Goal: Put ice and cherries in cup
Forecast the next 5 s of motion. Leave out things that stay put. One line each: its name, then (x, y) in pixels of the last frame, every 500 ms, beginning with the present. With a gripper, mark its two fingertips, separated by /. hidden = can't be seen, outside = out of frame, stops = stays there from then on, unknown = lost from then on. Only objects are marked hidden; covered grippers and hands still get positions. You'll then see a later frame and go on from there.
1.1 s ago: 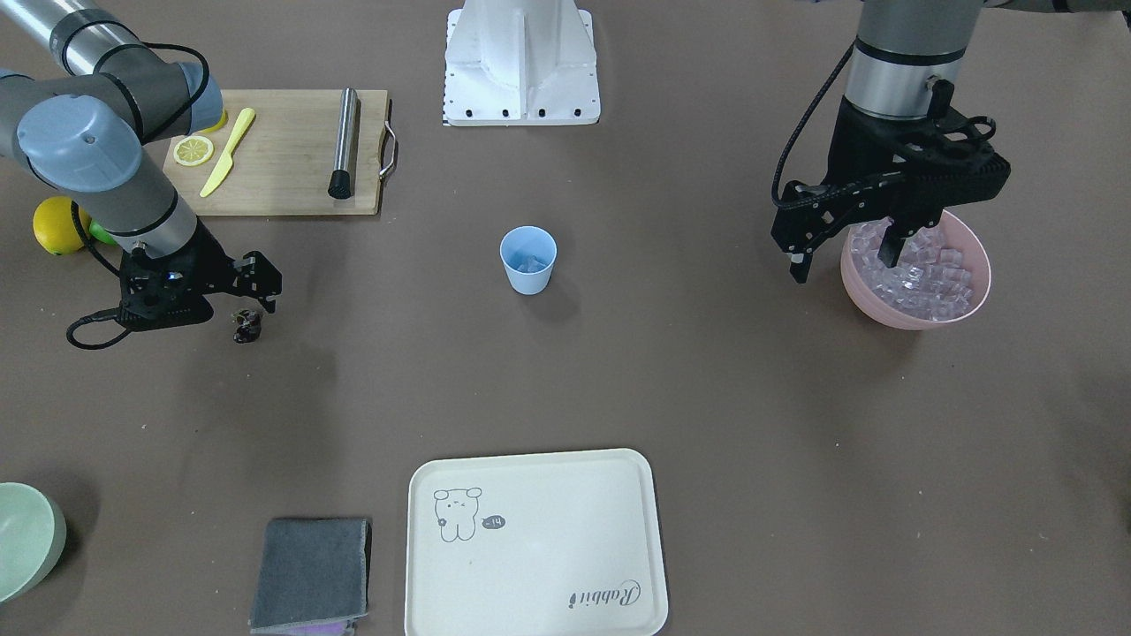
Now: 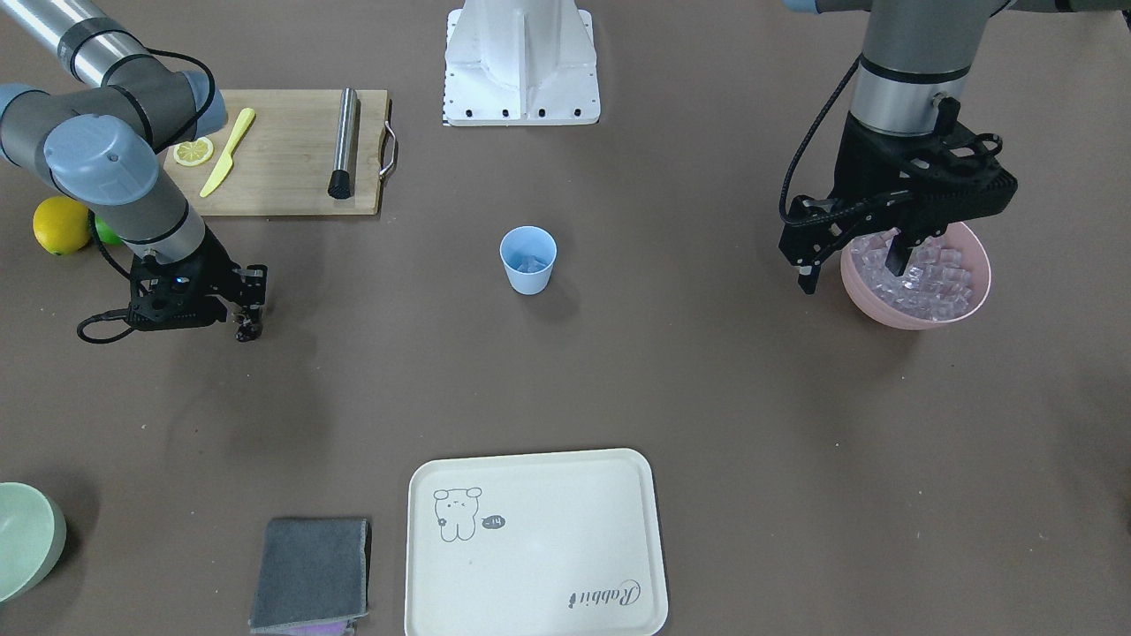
dark cherries: (247, 325) (252, 327) (323, 318) (402, 307) (466, 286) (521, 260) (525, 259) stops
robot's left gripper: (891, 272)/(810, 289) (888, 272)/(807, 288) (910, 271)/(826, 286) (1066, 272)/(973, 279) outside/(1111, 260) outside outside outside outside outside outside
robot's right gripper: (264, 316)/(236, 319) (262, 314)/(256, 315) (279, 311)/(278, 311) (386, 296)/(386, 297) (500, 256)/(499, 257) (533, 233)/(532, 233) (543, 222)/(541, 222) (535, 229)/(494, 241) (404, 246)/(331, 261) (127, 273)/(42, 292) outside

